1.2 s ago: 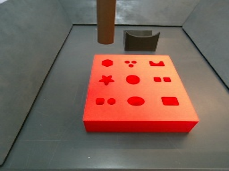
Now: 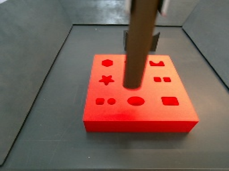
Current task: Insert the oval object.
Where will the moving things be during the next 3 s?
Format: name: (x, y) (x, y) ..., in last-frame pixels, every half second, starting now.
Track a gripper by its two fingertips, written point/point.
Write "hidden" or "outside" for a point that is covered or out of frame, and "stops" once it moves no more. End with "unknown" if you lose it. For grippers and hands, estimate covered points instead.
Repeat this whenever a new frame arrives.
brown oval peg: (138, 42) (147, 56) (152, 62) (149, 65) (146, 68) (145, 70) (141, 75)
gripper: (158, 13)/(129, 12) (170, 39)/(144, 37) (169, 39)/(144, 38) (165, 42)/(141, 40) (162, 48)/(138, 46) (162, 49)/(138, 47) (157, 55)/(133, 53)

